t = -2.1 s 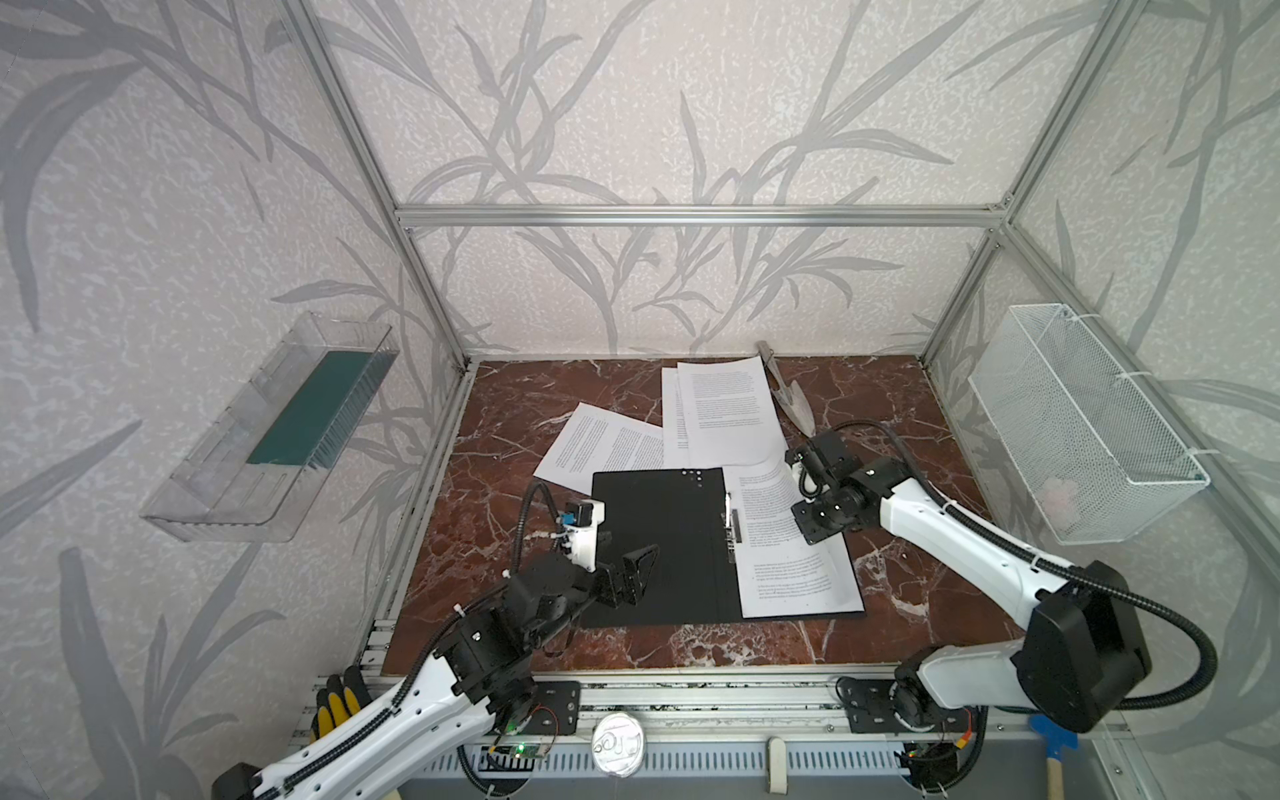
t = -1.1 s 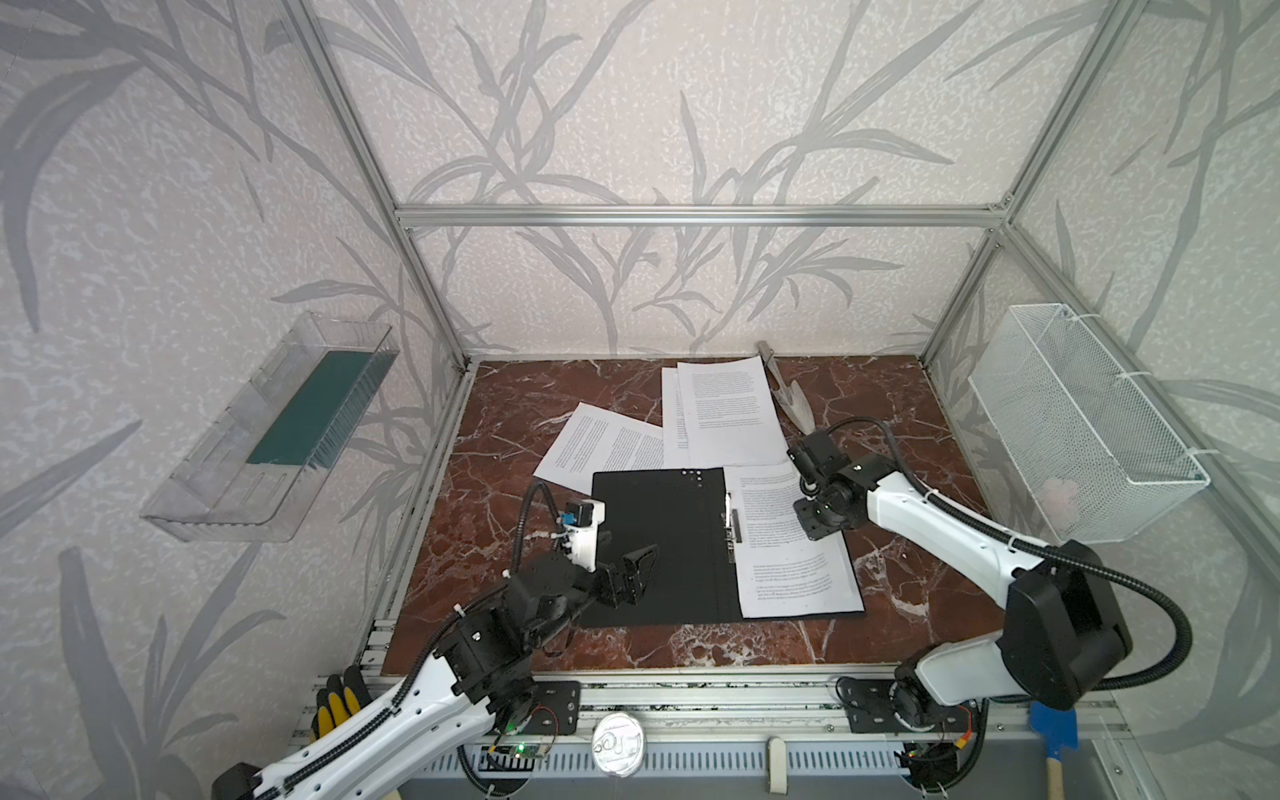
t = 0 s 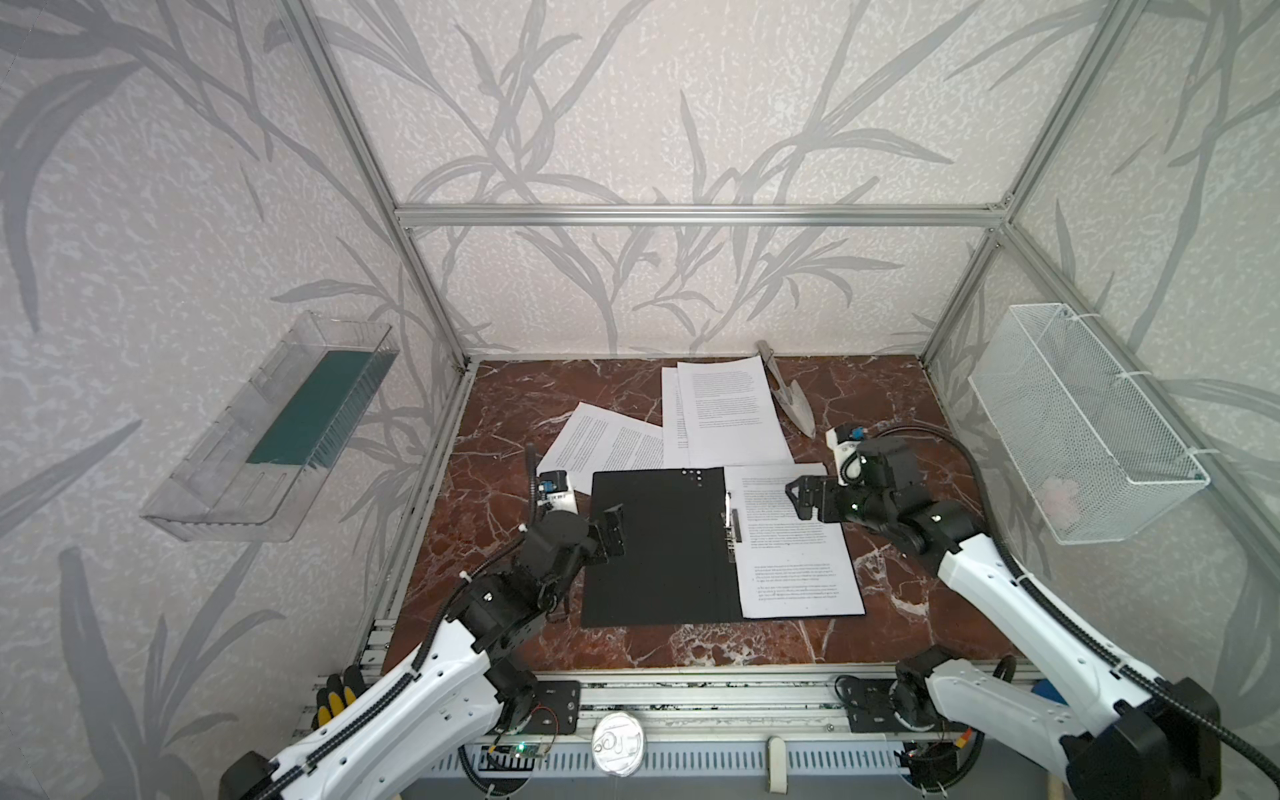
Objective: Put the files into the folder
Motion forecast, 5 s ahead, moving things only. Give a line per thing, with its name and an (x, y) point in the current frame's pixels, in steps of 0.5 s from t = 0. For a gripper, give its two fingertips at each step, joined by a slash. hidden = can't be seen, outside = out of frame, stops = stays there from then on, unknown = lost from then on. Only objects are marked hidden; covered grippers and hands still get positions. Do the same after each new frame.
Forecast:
left gripper: (620, 506)/(622, 550) (570, 450)/(590, 482) (574, 400)/(588, 424) (552, 394)/(560, 416) (563, 399)/(578, 423) (572, 403)/(587, 429) (581, 407)/(595, 433) stops
right gripper: (786, 490)/(802, 518) (698, 562)/(716, 586) (688, 574)/(706, 598) (680, 574)/(700, 602) (671, 572)/(692, 599) (665, 572)/(688, 598) stops

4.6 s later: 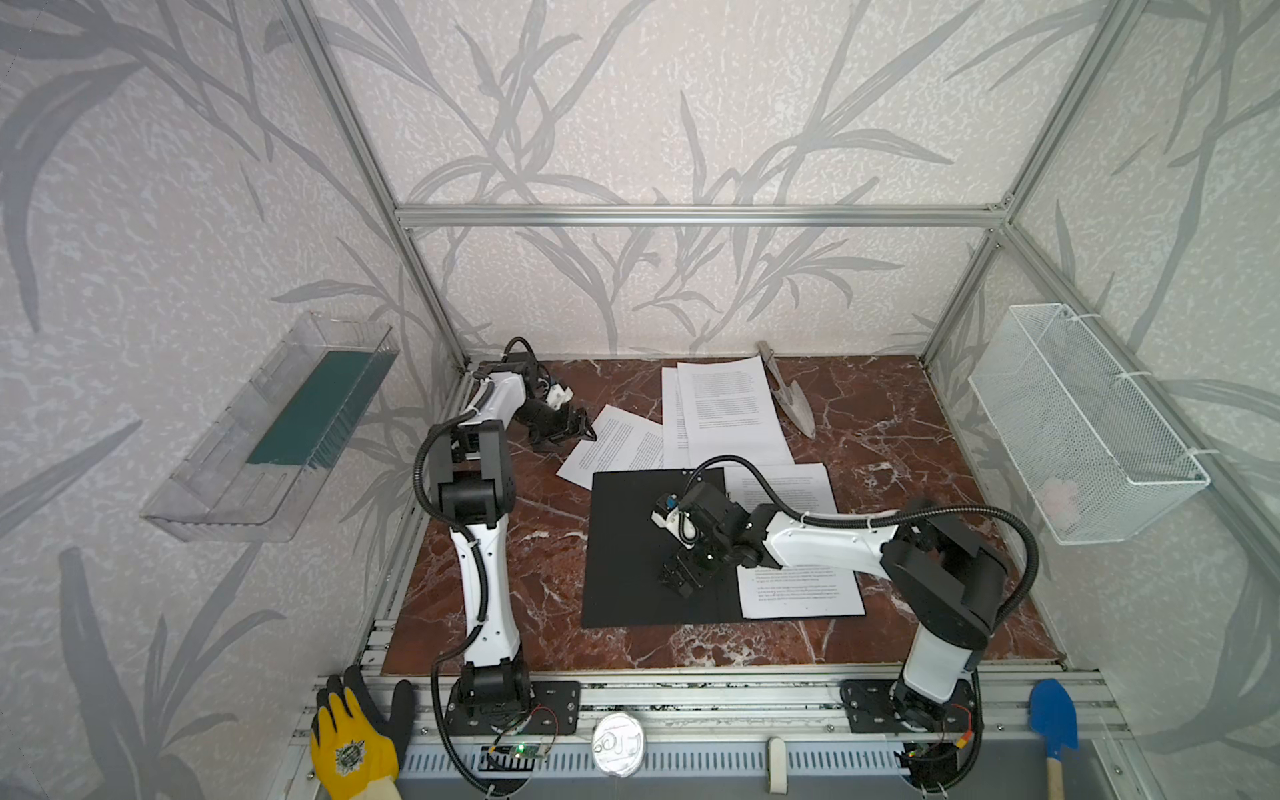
printed paper sheet: (632, 460) (638, 461) (644, 463) (648, 464) (648, 464) (648, 464) (648, 464) (637, 451) (612, 424) (604, 403) (654, 411)
left gripper: (584, 410)/(596, 440) (590, 411)/(603, 440) (596, 411)/(611, 440) (599, 413)/(615, 441) (595, 419)/(611, 447) (590, 430)/(608, 456) (588, 453)/(596, 464) (577, 445)/(583, 452) (561, 413)/(566, 420) (575, 384)/(579, 394) (642, 389)/(645, 397)
right gripper: (662, 570)/(684, 598) (658, 569)/(681, 595) (655, 569)/(678, 592) (652, 568)/(676, 590) (652, 568)/(676, 590) (652, 568)/(676, 590) (652, 568)/(676, 590) (659, 571)/(682, 596) (677, 565)/(697, 590) (719, 534)/(736, 562) (763, 505)/(779, 540)

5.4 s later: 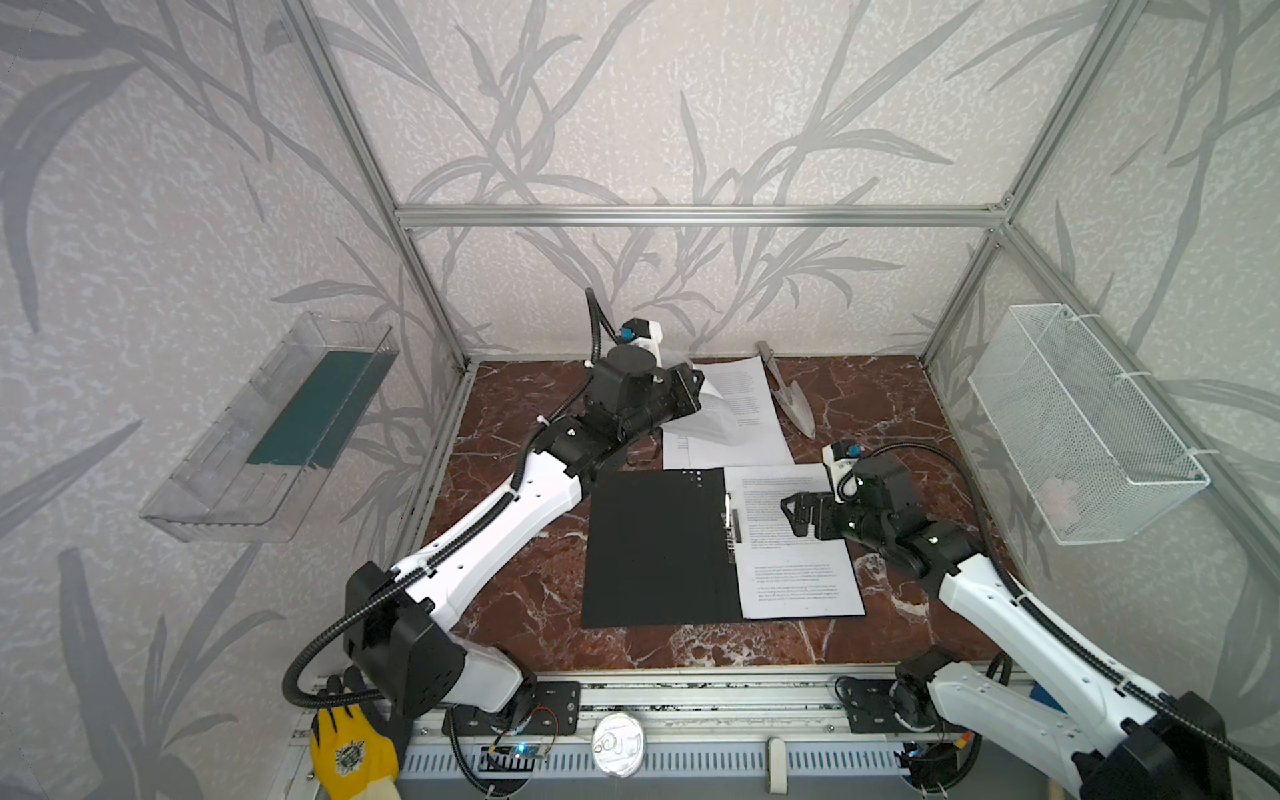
printed paper sheet: (706, 414) (754, 480) (728, 494) (728, 504) (720, 496) (726, 502) (722, 500) (725, 500) (731, 498) (751, 494) (758, 496)
left gripper: (702, 378)/(702, 388) (718, 490)/(720, 498) (694, 536)/(700, 542) (688, 552)/(694, 558) (688, 538)/(694, 544) (690, 544)/(696, 550) (688, 548)/(694, 552) (688, 548)/(695, 552) (694, 545)/(701, 556) (706, 529)/(707, 571) (685, 539)/(673, 587)
right gripper: (780, 500)/(796, 536) (774, 508)/(794, 542) (764, 542)/(788, 574) (734, 560)/(760, 594) (724, 550)/(748, 584) (724, 536)/(736, 568) (728, 526)/(738, 552) (733, 523)/(742, 542) (740, 525)/(743, 533) (750, 515)/(752, 521) (751, 502)/(753, 508)

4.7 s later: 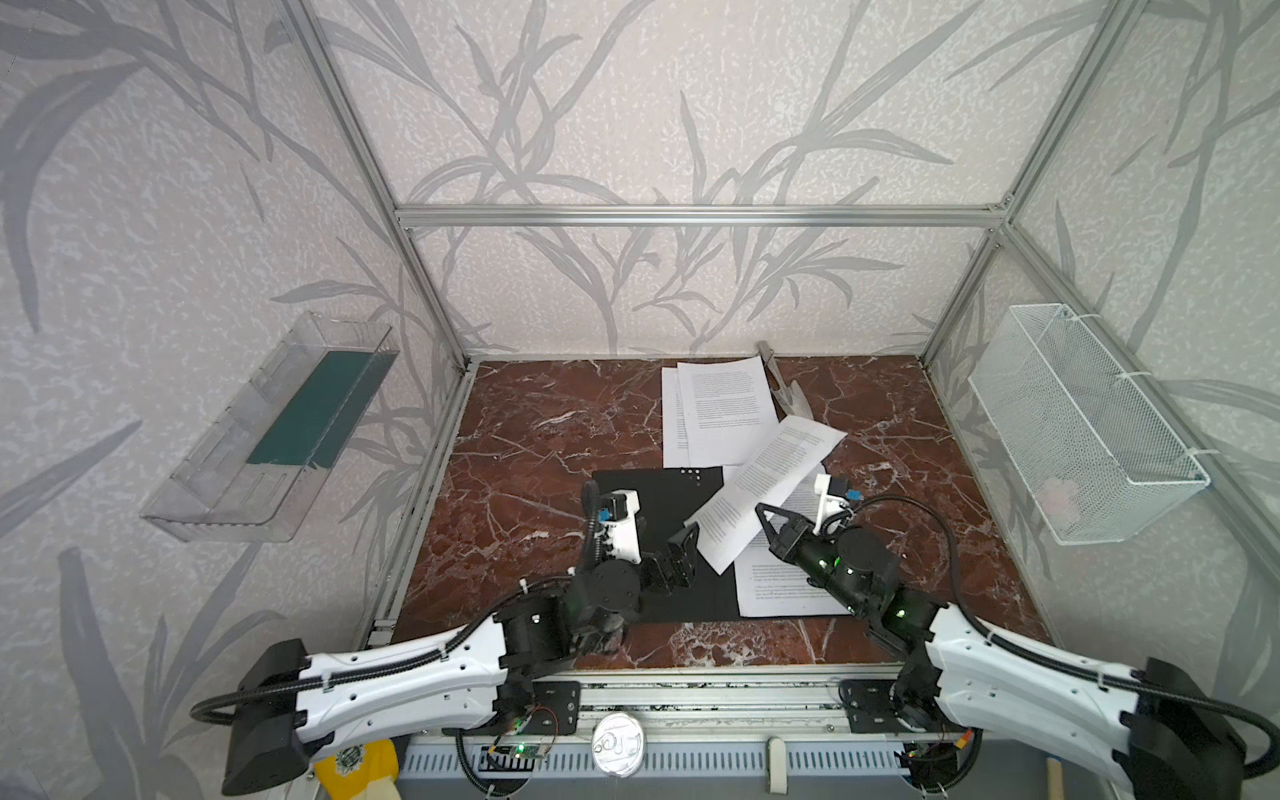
printed paper sheet: (762, 490) (757, 500) (747, 484) (775, 509) (793, 527) (787, 527) stops
left gripper: (698, 524)/(694, 568) (679, 547)/(663, 597) (666, 554)/(644, 610) stops
right gripper: (756, 504)/(758, 510) (748, 501)/(750, 507) (769, 496)/(771, 502) (798, 515)/(802, 520) (813, 529)/(819, 533) (807, 533)/(813, 537) stops

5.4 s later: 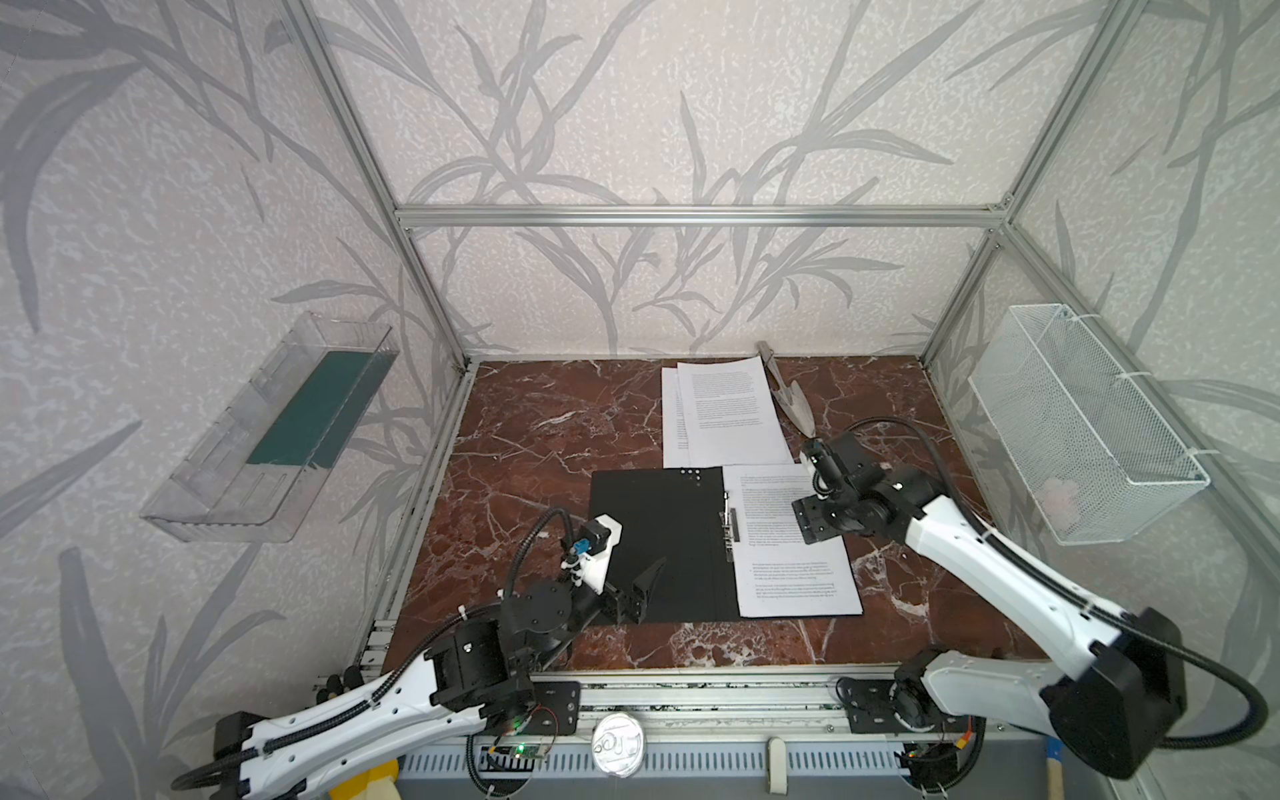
left gripper: (664, 560)/(640, 614) (668, 548)/(649, 602) (671, 485)/(666, 525) (675, 414)/(685, 438) (679, 404)/(694, 428) (682, 404)/(701, 430) (686, 401)/(708, 425) (688, 403)/(710, 427) (690, 399)/(713, 419) (693, 405)/(711, 421) (711, 407)/(718, 415)
right gripper: (796, 510)/(808, 542) (778, 510)/(799, 546) (766, 514)/(790, 552) (756, 519)/(781, 559) (753, 518)/(779, 557) (752, 516)/(778, 554) (752, 516)/(778, 554) (752, 516)/(778, 554) (752, 516)/(778, 554) (753, 515)/(779, 553) (761, 511)/(786, 551)

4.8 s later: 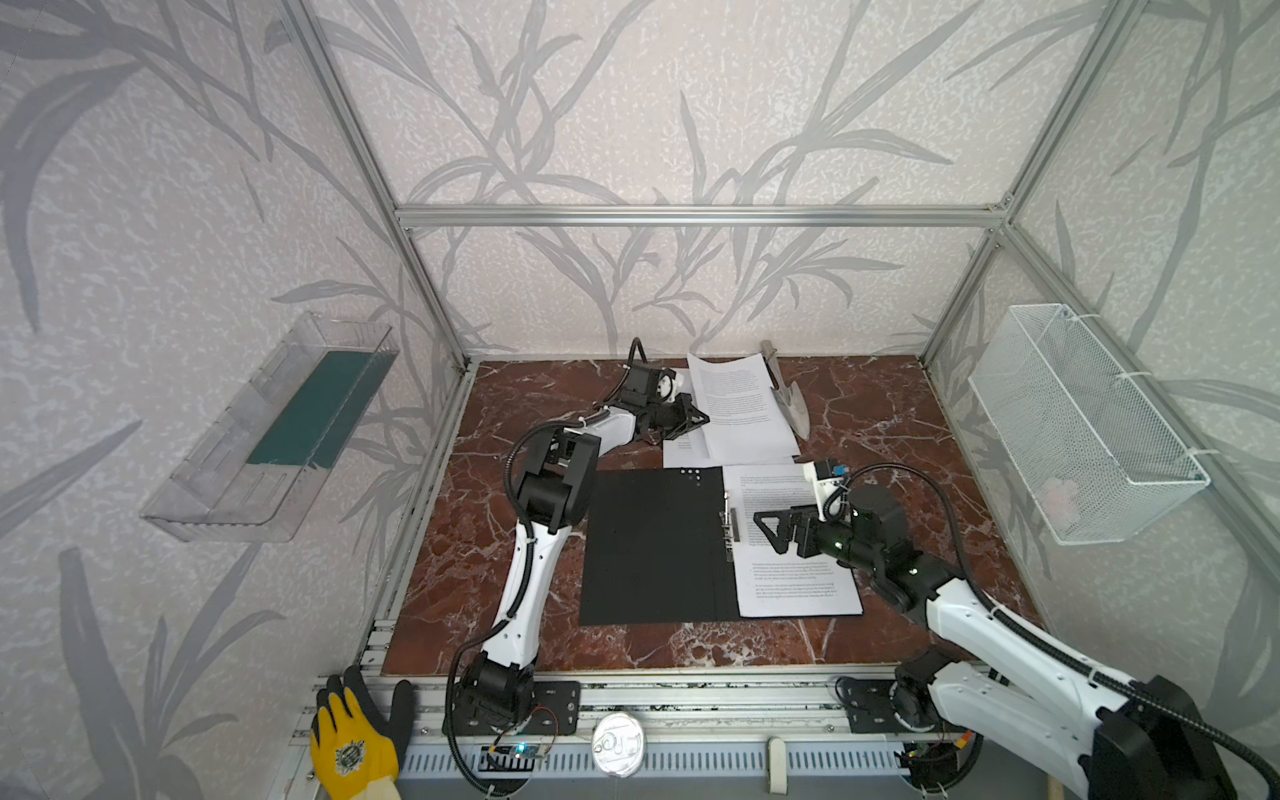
printed paper sheet: (740, 408) (762, 392) (780, 439) (733, 497) (711, 523) (710, 524) (710, 524) (710, 524) (720, 515) (768, 496) (790, 516)
left gripper: (700, 412)/(710, 420) (732, 398)/(735, 404) (742, 452)/(743, 459) (689, 508)/(691, 515) (664, 534)/(666, 542) (662, 536)/(664, 544) (662, 540)/(664, 548) (664, 542)/(666, 550) (667, 529)/(667, 544) (660, 520)/(642, 562) (666, 520)/(648, 560)
right gripper: (754, 514)/(780, 552) (776, 506)/(797, 549) (801, 505)/(817, 552) (773, 520)/(796, 556) (752, 532)/(778, 559) (744, 536)/(768, 556) (744, 532)/(761, 547) (742, 532)/(749, 539) (755, 523)/(761, 529) (796, 504)/(800, 510) (818, 522)/(824, 534)

